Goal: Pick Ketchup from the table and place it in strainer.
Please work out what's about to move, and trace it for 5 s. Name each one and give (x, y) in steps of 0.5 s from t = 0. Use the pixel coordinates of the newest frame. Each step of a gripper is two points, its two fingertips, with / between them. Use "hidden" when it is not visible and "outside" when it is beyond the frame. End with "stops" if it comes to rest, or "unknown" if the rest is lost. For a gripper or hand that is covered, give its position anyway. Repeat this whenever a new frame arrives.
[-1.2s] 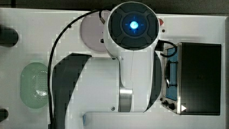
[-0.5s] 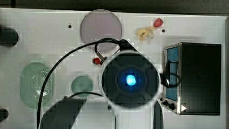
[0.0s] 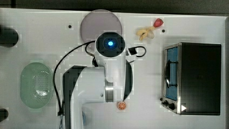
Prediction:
red ketchup bottle: hidden hidden hidden (107, 75) (105, 71) (97, 66) (83, 63) (49, 81) (30, 87) (41, 85) (40, 85)
gripper: (119, 73)/(101, 66) (119, 72)/(102, 72) (117, 68)/(101, 70) (116, 77)/(103, 79) (112, 72)/(102, 74) (110, 69)/(98, 71) (88, 67)/(74, 68) (55, 85)/(41, 86) (33, 92)/(17, 91) (41, 90)/(24, 87) (58, 88)/(40, 83)

